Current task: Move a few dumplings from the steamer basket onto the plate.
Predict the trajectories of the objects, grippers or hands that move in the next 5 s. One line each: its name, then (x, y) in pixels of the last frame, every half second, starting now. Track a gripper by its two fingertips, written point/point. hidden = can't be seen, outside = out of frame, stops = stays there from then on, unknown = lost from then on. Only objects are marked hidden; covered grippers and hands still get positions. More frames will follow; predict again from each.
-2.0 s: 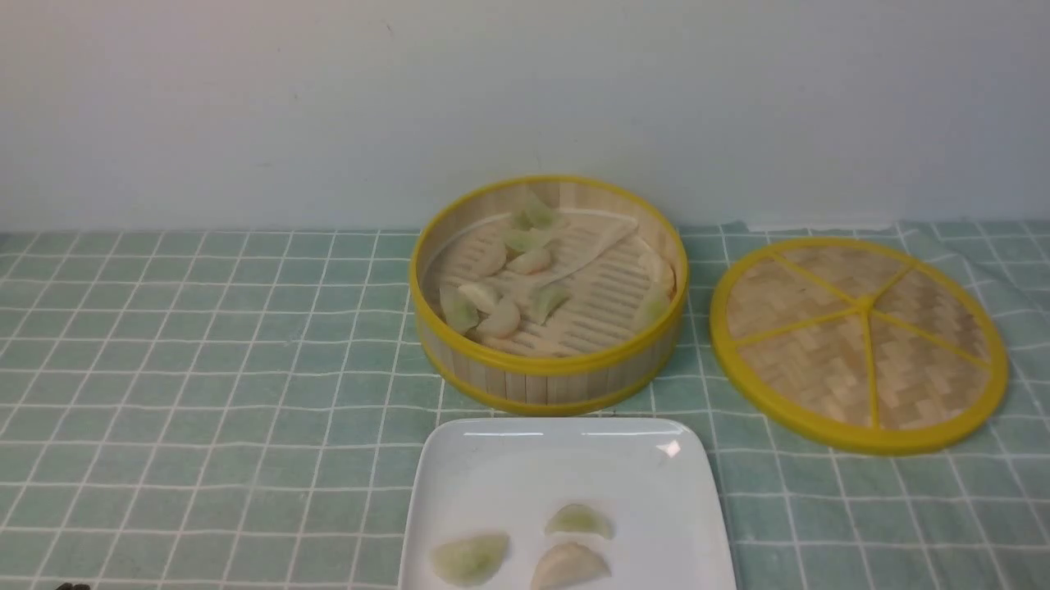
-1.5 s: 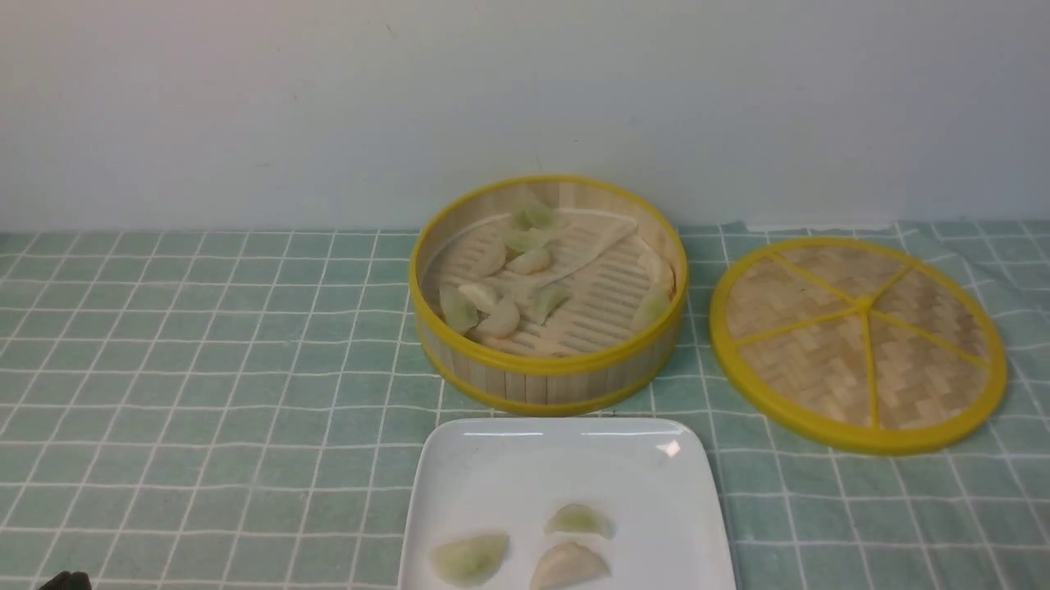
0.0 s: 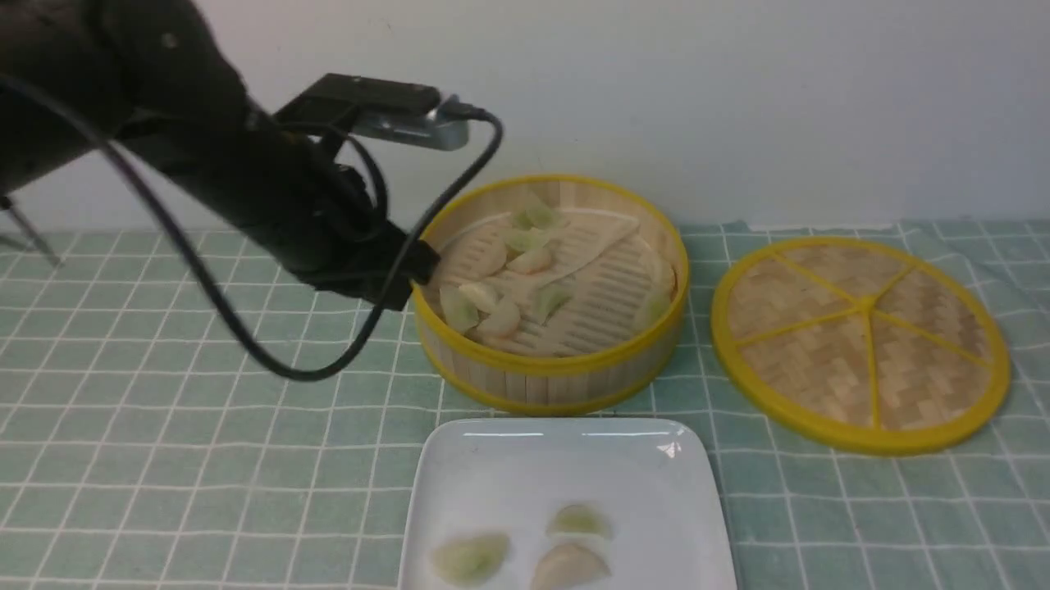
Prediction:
pink dumpling: (489, 259) hidden hidden hidden hidden hidden (539, 520) stops
white dumpling: (479, 297) (479, 297) (479, 297) (479, 297) (479, 297) hidden hidden (479, 297) hidden hidden (443, 161)
robot's left gripper: (401, 295)/(401, 295) (485, 215)/(494, 219) (480, 259)/(515, 276) (476, 230)/(493, 238) (488, 324)/(507, 334) (530, 490)/(549, 509) (520, 329)/(535, 340) (495, 256)/(510, 268) (469, 272)/(504, 302) (466, 283)/(500, 305) (431, 139)/(477, 159)

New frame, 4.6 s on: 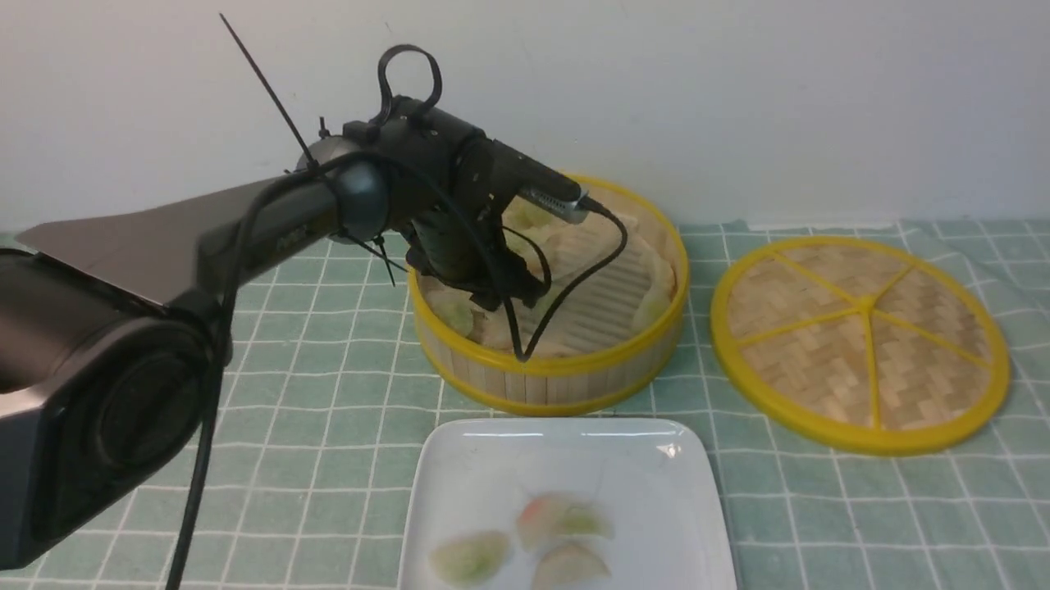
white dumpling: (658, 272) (658, 272) (658, 272) (658, 272) (658, 272) (658, 272) (658, 272) (658, 272) (637, 229) (646, 190) (650, 500)
robot's left gripper: (462, 277)/(497, 297) (426, 137)/(475, 156) (453, 463)/(498, 479) (503, 587)/outside (454, 393)/(474, 402) (227, 402)/(227, 402) (223, 475)/(223, 475) (223, 473)/(223, 473) (224, 462)/(224, 462) (226, 451)/(226, 451) (237, 461)/(237, 461)
robot's right gripper: outside outside (1027, 280)/(1027, 280) (1009, 279)/(1009, 279) (860, 170)/(861, 170) (643, 182)/(648, 180) (621, 289)/(655, 265) (621, 283)/(656, 257) (622, 210)/(626, 208) (635, 171)/(639, 169) (632, 472)/(639, 468)

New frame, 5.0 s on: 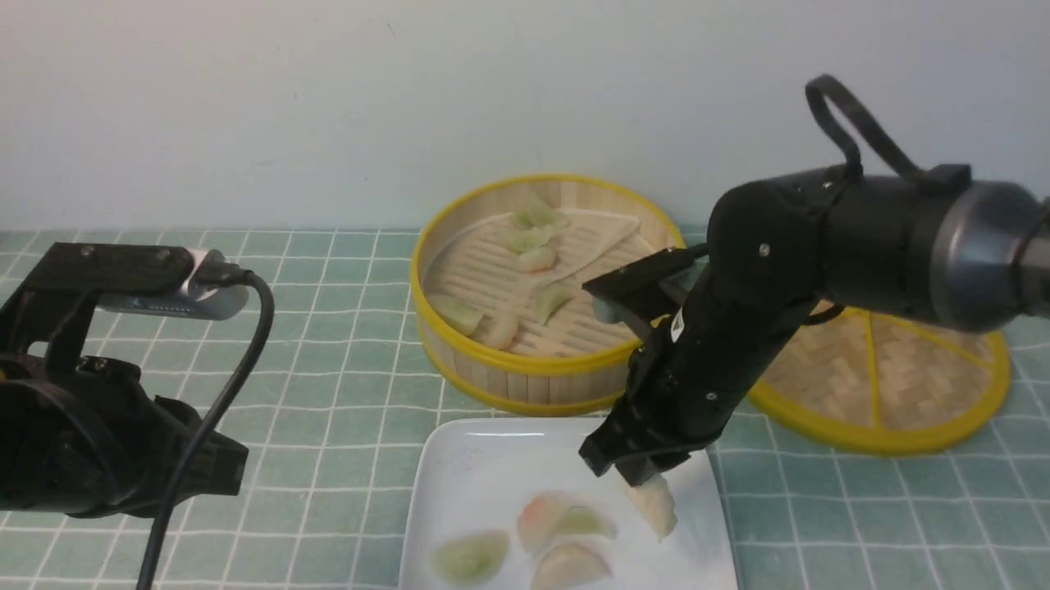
pink dumpling: (543, 521) (533, 501) stops
white dumpling: (650, 500) (609, 520) stops
robot's left gripper: (237, 461)/(237, 461) (237, 461)/(237, 461) (255, 443)/(255, 443) (332, 373)/(332, 373) (232, 394)/(232, 394) outside outside outside outside stops
robot's right gripper: (632, 472)/(639, 468) (621, 412)/(661, 389) outside outside outside outside outside outside outside outside outside

